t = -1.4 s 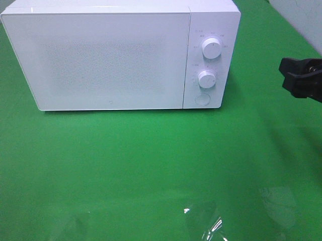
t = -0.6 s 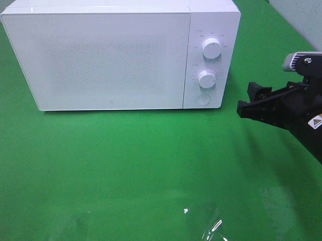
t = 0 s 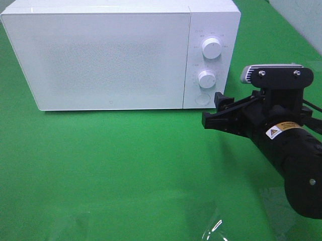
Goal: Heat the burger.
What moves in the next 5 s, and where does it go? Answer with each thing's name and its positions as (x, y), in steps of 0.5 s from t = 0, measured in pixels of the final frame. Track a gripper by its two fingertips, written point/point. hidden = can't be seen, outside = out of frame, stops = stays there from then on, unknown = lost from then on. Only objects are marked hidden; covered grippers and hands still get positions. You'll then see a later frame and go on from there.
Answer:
white microwave door: (103, 61) (103, 61) (103, 61) (103, 61) (103, 61) (103, 61) (103, 61) (103, 61) (103, 61) (103, 62) (98, 70)
right gripper: (204, 120)/(217, 99) (211, 120)/(220, 103) (218, 120)/(223, 107) (221, 119)/(222, 109) (215, 117)/(216, 109) (210, 115)/(210, 108) (206, 111)/(206, 105) (204, 106)/(205, 100) (202, 103)/(203, 98) stops

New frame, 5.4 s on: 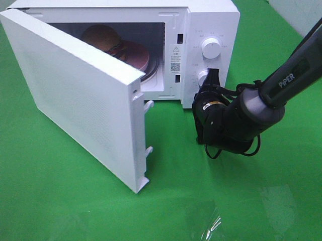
white microwave door: (80, 95) (54, 112) (51, 114) stops
right gripper: (200, 101)/(201, 97) (200, 101)/(201, 97) (201, 102)/(201, 98) (194, 103)/(193, 98) (182, 107)/(182, 101) (171, 111)/(174, 102) (173, 128)/(173, 118) (190, 136)/(189, 127) (201, 128)/(202, 115) (198, 125)/(195, 98) (183, 125)/(177, 87)

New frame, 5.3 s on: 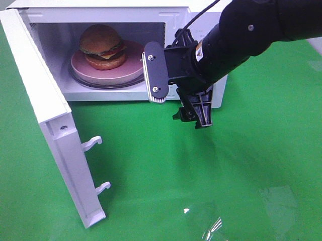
pink plate: (110, 62) (110, 62) (110, 62) (110, 62) (110, 62) (111, 63) (116, 64) (121, 65) (123, 68) (122, 73) (120, 79)
burger: (103, 47) (103, 47) (103, 47) (103, 47) (103, 47) (103, 48) (109, 49) (114, 50) (114, 54) (112, 58) (109, 62)
right gripper: (173, 117)/(167, 79) (155, 111)/(150, 75) (137, 104)/(134, 70) (125, 100)/(122, 67) (120, 100)/(119, 69) (116, 93)/(116, 74) (118, 86)/(118, 79) (122, 86)/(122, 80) (125, 89)/(125, 83) (129, 94)/(127, 88) (133, 100)/(132, 94)

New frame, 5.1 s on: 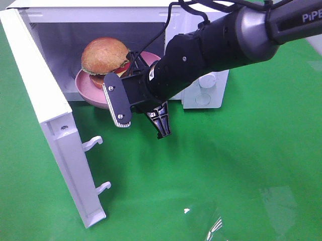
pink plate: (119, 80) (131, 88) (146, 96) (173, 98) (208, 96) (242, 94) (298, 105) (315, 118) (321, 137) (321, 156) (321, 171)
burger: (108, 63) (118, 71) (134, 78) (161, 77) (197, 72) (233, 66) (291, 79) hidden hidden hidden hidden
right gripper: (134, 101)/(133, 95) (149, 110)/(147, 104) (167, 120)/(165, 113) (198, 123)/(196, 116) (238, 121)/(236, 114) (278, 119)/(277, 111) (321, 129)/(321, 120) (321, 140)/(321, 131) (321, 150)/(321, 142) (318, 162)/(321, 154) (309, 174)/(314, 167)

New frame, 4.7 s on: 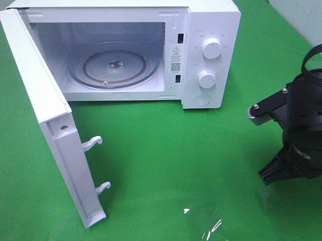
pink plate: (321, 163) (321, 174) (321, 178) stops
right gripper: (316, 167)/(321, 160) (305, 178)/(310, 170) (295, 181)/(304, 174) (286, 181)/(306, 170) (284, 177)/(306, 161) (282, 173)/(306, 152) outside outside outside outside outside

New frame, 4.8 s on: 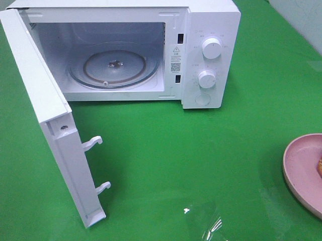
white microwave door: (51, 114) (51, 114) (51, 114) (51, 114) (51, 114) (51, 114) (51, 114) (51, 114) (77, 98) (97, 77) (102, 68)
left gripper: outside outside outside outside outside outside outside (19, 91)/(24, 114) (53, 90)/(60, 112) (94, 78)/(108, 98) (123, 69)/(139, 86)

